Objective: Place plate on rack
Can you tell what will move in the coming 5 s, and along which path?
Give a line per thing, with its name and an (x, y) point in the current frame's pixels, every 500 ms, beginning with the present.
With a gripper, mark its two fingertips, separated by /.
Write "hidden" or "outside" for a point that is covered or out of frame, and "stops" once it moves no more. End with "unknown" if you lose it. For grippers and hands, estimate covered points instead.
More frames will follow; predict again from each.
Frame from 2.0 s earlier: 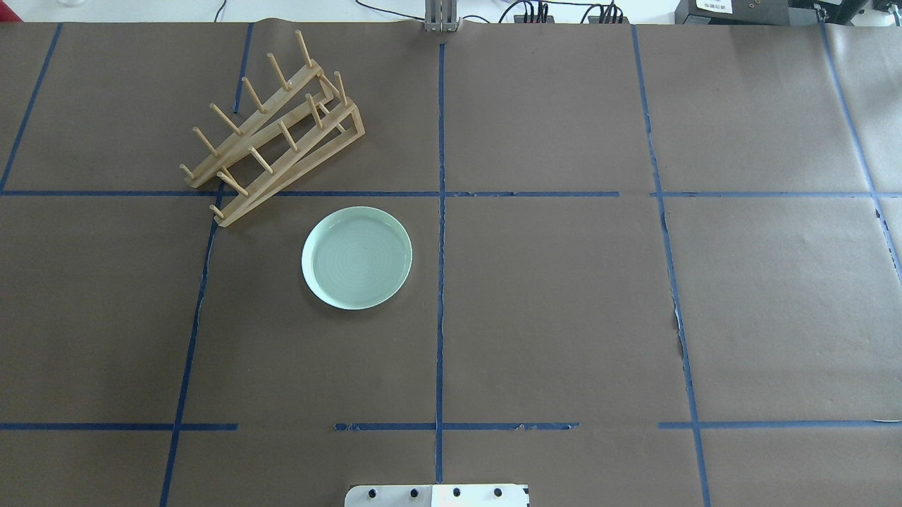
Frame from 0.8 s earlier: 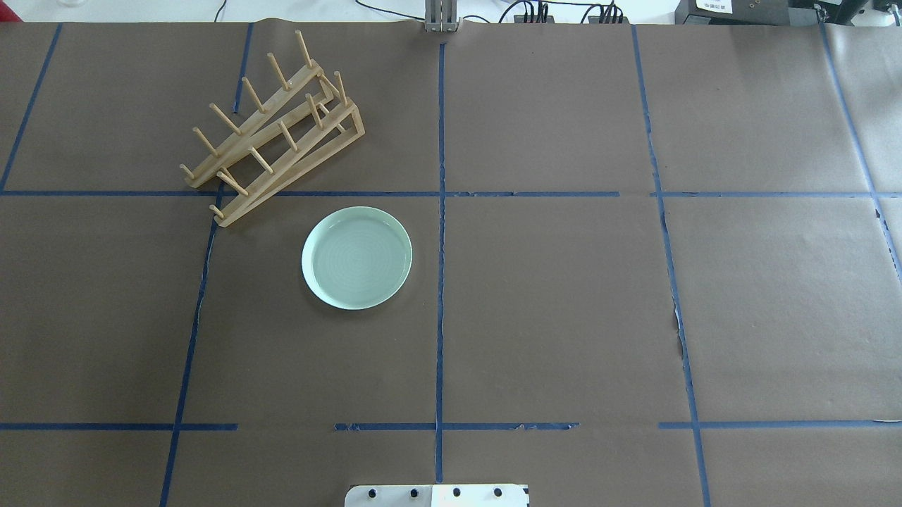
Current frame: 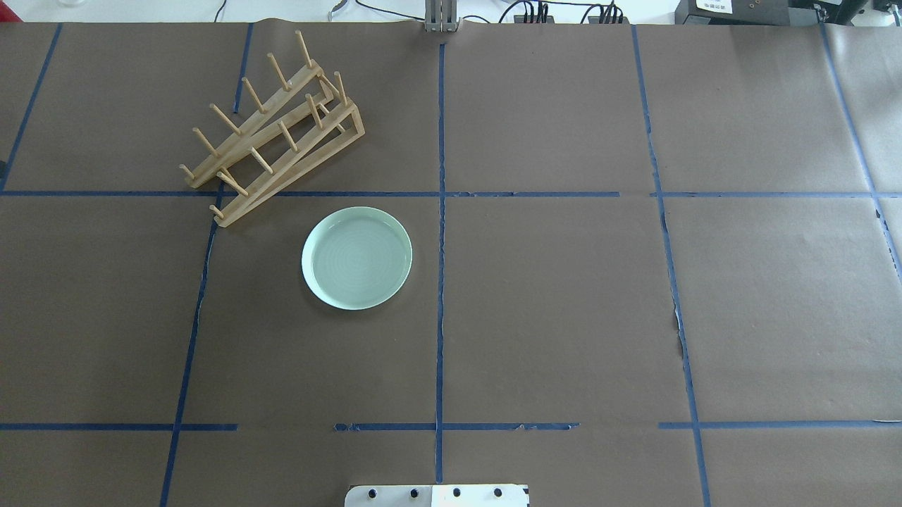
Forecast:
pale green plate: (357, 258) (357, 258) (357, 258) (357, 258) (357, 258) (357, 258) (359, 257) (367, 224) (358, 139) (327, 67) (286, 17)
robot's left gripper: outside (172, 204)/(230, 192) (331, 251)/(386, 241) (372, 253)/(420, 246) (383, 258)/(422, 254) (392, 262)/(419, 260) (410, 257)/(412, 256) (410, 145)/(411, 144) (354, 25)/(354, 23) outside outside

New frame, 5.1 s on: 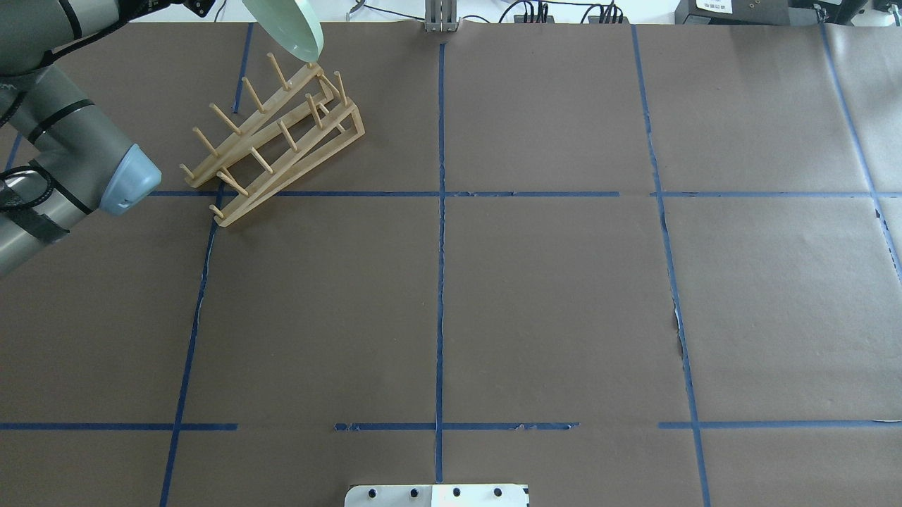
pale green plate: (279, 8) (283, 18) (286, 32) (291, 45) (299, 60) (302, 66) stops
robot's left gripper: outside outside outside outside (287, 16)/(288, 15) (290, 22)/(290, 21) (287, 37)/(292, 14) (218, 55)/(252, 20) (55, 56)/(114, 59) outside outside

